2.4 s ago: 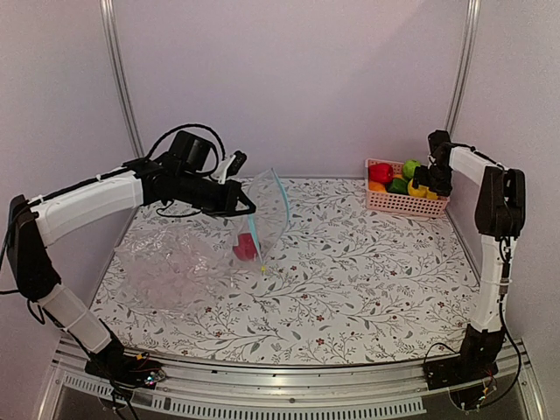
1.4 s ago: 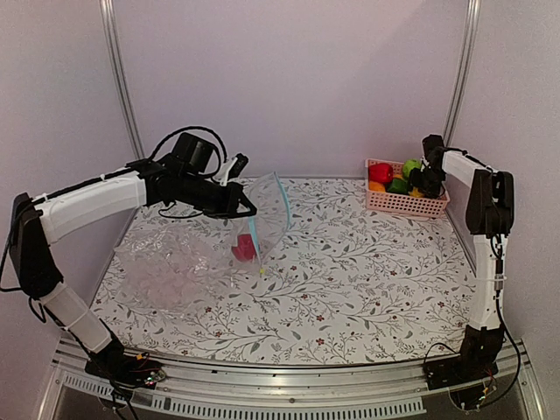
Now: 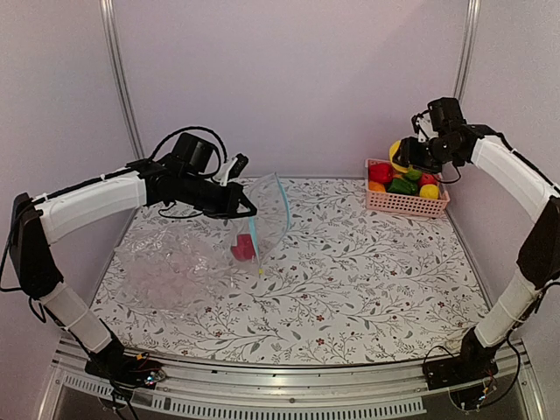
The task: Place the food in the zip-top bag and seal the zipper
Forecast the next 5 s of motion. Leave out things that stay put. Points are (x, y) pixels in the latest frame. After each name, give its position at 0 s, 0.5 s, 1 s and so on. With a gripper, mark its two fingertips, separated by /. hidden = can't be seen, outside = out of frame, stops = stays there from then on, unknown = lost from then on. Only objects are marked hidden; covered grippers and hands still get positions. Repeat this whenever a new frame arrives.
golden yellow mango: (400, 156) (332, 185) (278, 209) (279, 211) (274, 224) (265, 245) (260, 251) (259, 251) stops
robot's right gripper: (395, 160)/(411, 165) (334, 181)/(351, 180) (271, 220)/(287, 218) (265, 220)/(284, 220) (273, 215)/(295, 215) (264, 214)/(288, 214) (269, 214)/(293, 214) (308, 186)/(339, 183) (365, 176)/(398, 176) (383, 177)/(410, 184) (381, 171)/(406, 179)

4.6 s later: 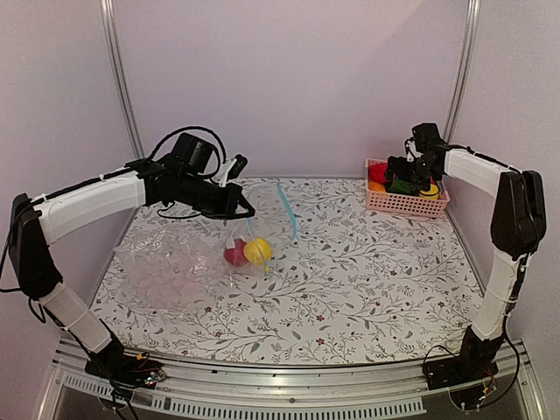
robot's right gripper: (385, 175)/(411, 183) (379, 172)/(402, 180) (378, 174)/(397, 179) (380, 173)/(393, 176) (382, 172)/(388, 174) (385, 172)/(391, 173) (388, 164)/(397, 166) (384, 161)/(402, 166) (380, 167)/(401, 174) (377, 170)/(393, 175) (376, 170)/(392, 176)

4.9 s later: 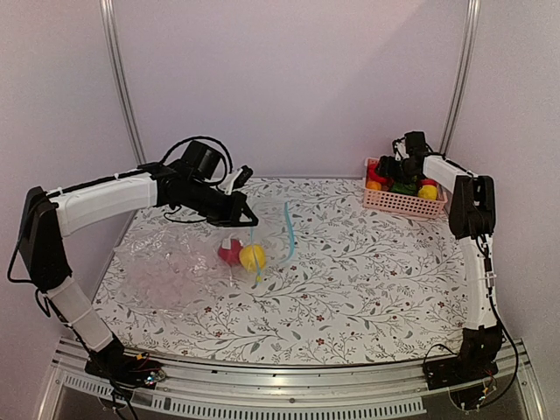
red bell pepper: (380, 174) (380, 174) (383, 172) (389, 164) (390, 159) (354, 176) (300, 222) (275, 224) (264, 221) (262, 231) (263, 232)
robot's right gripper: (375, 170)/(393, 176) (377, 171)/(390, 176) (381, 169)/(395, 174) (388, 165)/(402, 170) (394, 156)/(409, 161) (352, 181)/(367, 180) (288, 235)/(305, 231) (271, 223)/(291, 221) (257, 224)/(277, 222) (254, 223)/(279, 222) (259, 228)/(286, 225)

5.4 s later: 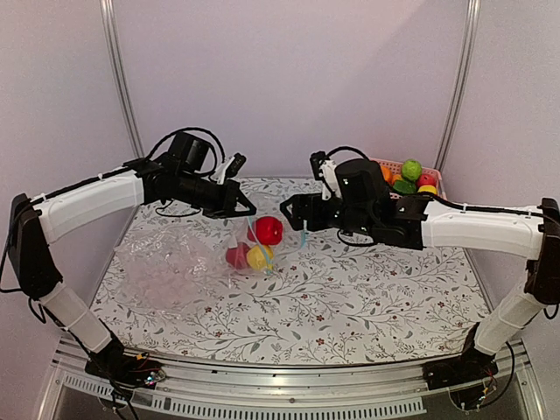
clear zip-top bag with blue zipper: (263, 234) (263, 234) (263, 234) (271, 211) (270, 216) (266, 224) (265, 224) (266, 223) (267, 224) (262, 223) (259, 223)
dark red apple: (238, 255) (238, 255) (237, 255) (269, 246) (271, 257) (264, 269) (263, 271) (259, 271) (254, 270) stops
golden yellow mango: (260, 257) (260, 258) (260, 259) (273, 248) (264, 256) (255, 262) (254, 261) (256, 261) (259, 258) (262, 254) (262, 253)
red bell pepper: (265, 231) (266, 232) (261, 234) (276, 224) (272, 237) (269, 248) (270, 249) (268, 247) (265, 245) (262, 242) (260, 241)
robot's left gripper: (254, 211)/(254, 211) (254, 211)/(254, 211) (254, 211)/(254, 211) (246, 179)/(246, 179) (248, 200)/(249, 200) (232, 217)/(247, 214) (244, 222)/(250, 220) (247, 213)/(247, 213) (254, 206)/(254, 206) (245, 207)/(245, 207) (243, 205)/(243, 205)
robot's right gripper: (281, 208)/(311, 205) (291, 232)/(316, 230) (297, 236)/(300, 236) (301, 159)/(301, 159) (289, 205)/(289, 205) (279, 205)/(279, 205) (277, 206)/(277, 206) (280, 211)/(292, 213) (341, 170)/(377, 175) (384, 177)/(417, 180) (404, 184)/(429, 187)

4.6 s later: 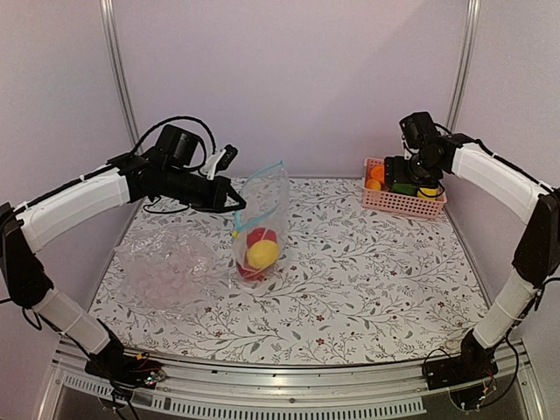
bright yellow lemon: (427, 192) (427, 192) (426, 193) (427, 194) (427, 194) (427, 190) (429, 177) (427, 159) (377, 140) (303, 175) (275, 206)
robot's right gripper: (387, 178)/(419, 180) (407, 186)/(431, 189) (415, 191)/(437, 196) (420, 192)/(442, 198) (421, 192)/(439, 198) (419, 189)/(435, 195) (424, 166)/(440, 173) (423, 153)/(440, 161) (369, 133)/(390, 139) (285, 174)/(307, 171) (265, 210)/(287, 203)

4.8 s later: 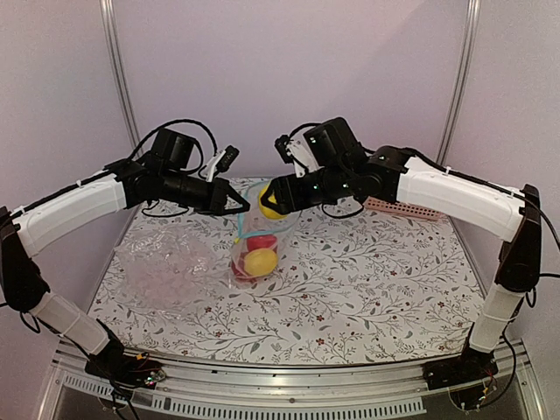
red bell pepper: (261, 245) (256, 247) (253, 247) stops
bright yellow lemon: (274, 202) (278, 213) (277, 223) (276, 232) (276, 237) (276, 237) (276, 237) (277, 239) (278, 242) stops
robot's left gripper: (249, 208)/(249, 208) (249, 208)/(249, 208) (249, 208)/(249, 208) (249, 208)/(249, 208) (248, 208)/(248, 208) (249, 208)/(249, 208) (250, 209)/(250, 209) (253, 214)/(253, 214) stops
robot's right gripper: (263, 202)/(284, 197) (269, 215)/(291, 205) (272, 215)/(301, 201) (271, 214)/(300, 201) (296, 174)/(333, 164) (365, 153)/(403, 148) (388, 167)/(420, 166) (389, 177)/(418, 178) (393, 189)/(419, 190) (395, 193)/(417, 195) (408, 191)/(408, 191)

